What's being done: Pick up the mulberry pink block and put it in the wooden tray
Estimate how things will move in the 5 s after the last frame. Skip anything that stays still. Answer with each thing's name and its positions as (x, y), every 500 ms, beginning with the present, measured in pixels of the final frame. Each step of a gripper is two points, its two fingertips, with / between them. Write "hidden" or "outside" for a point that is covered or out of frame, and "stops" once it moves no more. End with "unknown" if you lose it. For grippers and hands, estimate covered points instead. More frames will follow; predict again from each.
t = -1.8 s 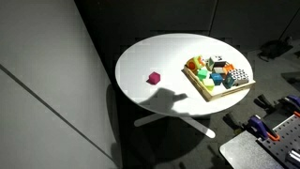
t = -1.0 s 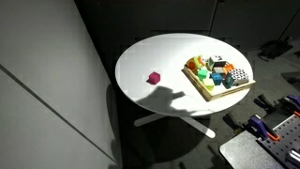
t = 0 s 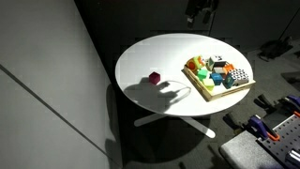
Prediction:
black robot gripper: (189, 27)/(205, 23) (178, 42)/(192, 36) (176, 46)/(189, 40) (176, 48)/(189, 42) (171, 53)/(183, 47) (164, 60)/(176, 54) (158, 67)/(170, 61) (153, 71)/(165, 65) (150, 74)/(161, 68) (148, 76)/(160, 70) (149, 77)/(159, 72)

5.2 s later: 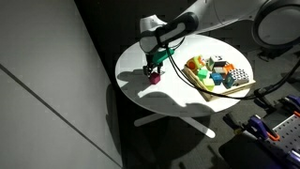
mulberry pink block: (155, 78) (156, 77) (158, 70) (164, 65) (173, 62) (184, 61) (192, 60) (198, 58) (199, 59) (201, 62) (205, 68)
black robot gripper: (149, 77)/(159, 73) (151, 75)/(159, 72) (153, 67)/(160, 64) (158, 63)/(166, 59) (168, 60)/(175, 57) (178, 59)/(186, 55) (187, 58)/(195, 54) (193, 57)/(201, 53) (194, 59)/(202, 54) (196, 61)/(204, 57) (199, 64)/(208, 59)

